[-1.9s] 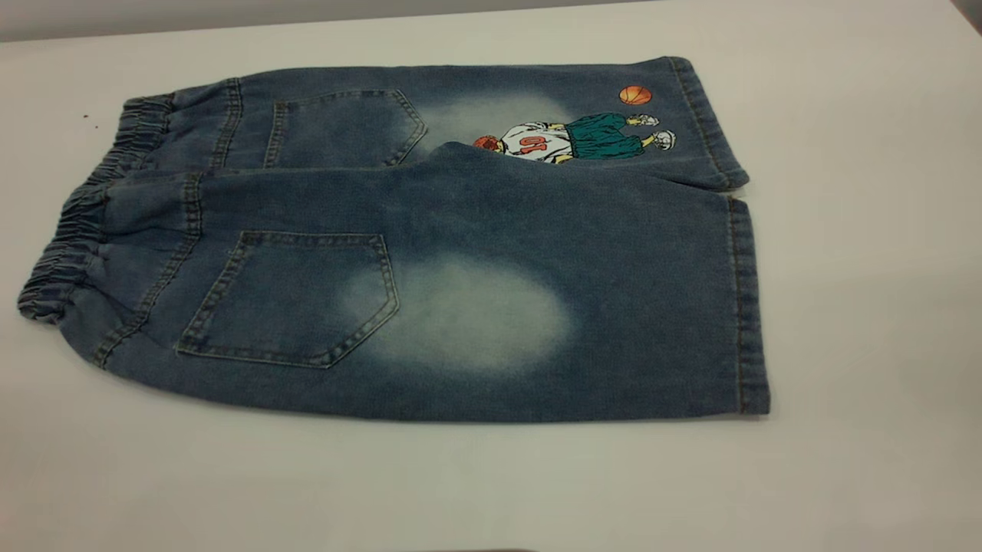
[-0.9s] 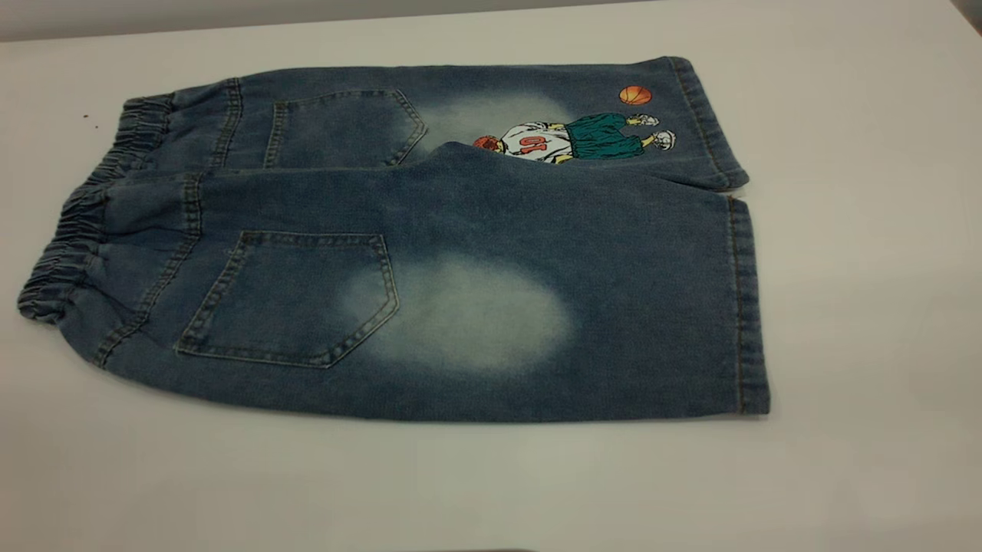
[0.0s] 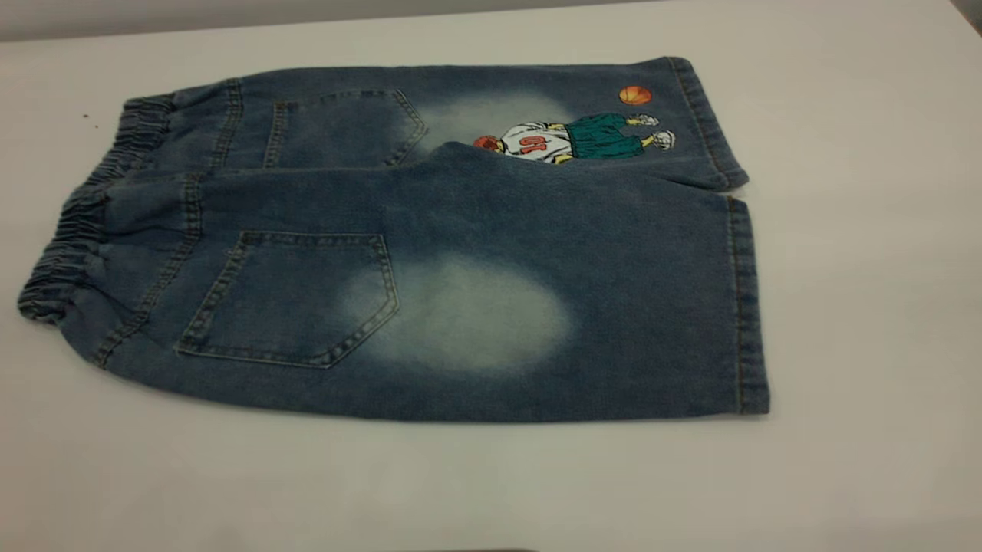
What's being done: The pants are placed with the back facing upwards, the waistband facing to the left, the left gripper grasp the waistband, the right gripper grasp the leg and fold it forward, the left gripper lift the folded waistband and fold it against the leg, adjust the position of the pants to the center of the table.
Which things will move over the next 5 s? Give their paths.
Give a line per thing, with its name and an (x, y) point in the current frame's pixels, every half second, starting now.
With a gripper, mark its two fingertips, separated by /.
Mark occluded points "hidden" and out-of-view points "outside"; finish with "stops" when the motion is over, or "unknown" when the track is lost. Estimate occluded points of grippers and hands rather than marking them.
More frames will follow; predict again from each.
left gripper: outside outside outside (43, 302)/(55, 250) (71, 307)/(84, 256) (70, 297)/(76, 276) stops
right gripper: outside outside outside outside outside outside outside (756, 392)/(753, 321) (732, 416)/(727, 353) (718, 421)/(716, 387) (706, 406)/(707, 383)

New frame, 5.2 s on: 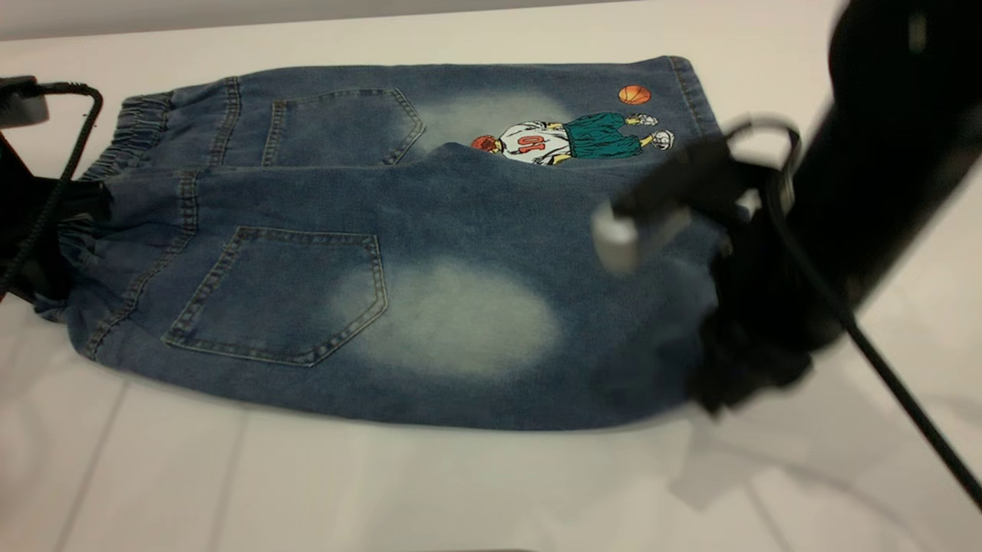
blue denim shorts: (408, 242) (393, 163) (404, 114) (405, 116) (408, 120) (408, 120) (409, 119) (386, 113) (343, 102) (398, 106) (452, 109)
left gripper: (64, 291)/(69, 278) (14, 173)/(19, 161) (97, 65)/(106, 53) (148, 46)/(161, 33) (104, 11)/(158, 2) outside (141, 130)/(166, 107) (158, 117)/(166, 106) outside outside outside
right gripper: (700, 399)/(703, 380) (713, 107)/(707, 91) (735, 13)/(727, 6) outside (635, 24)/(624, 8) (538, 25)/(533, 11) (472, 34)/(466, 21) (476, 111)/(469, 85) (489, 138)/(483, 112) outside outside

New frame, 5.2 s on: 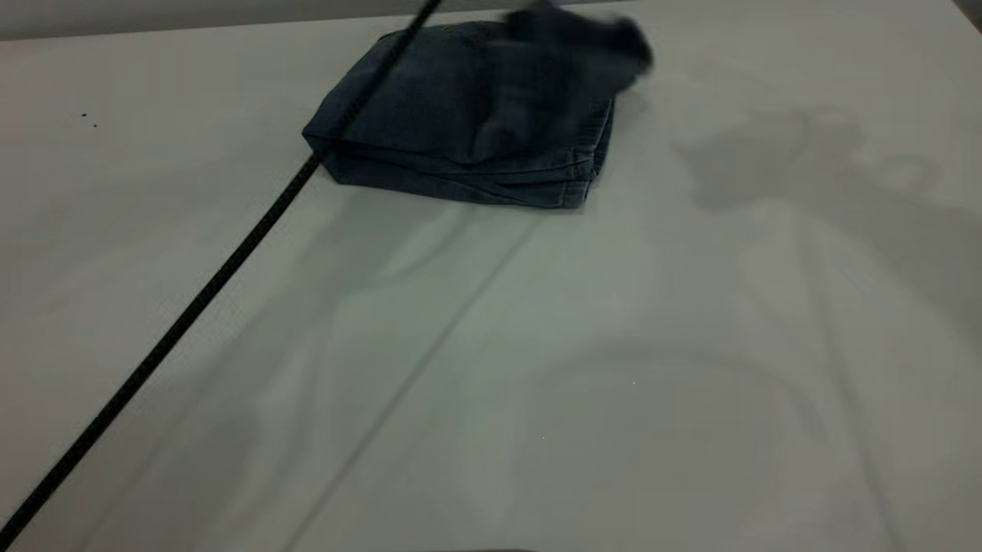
blue denim shorts: (479, 110) (482, 114) (462, 141) (449, 156) stops
left gripper: outside (465, 117)/(479, 107) (449, 149)/(461, 144) outside outside outside outside outside outside outside outside

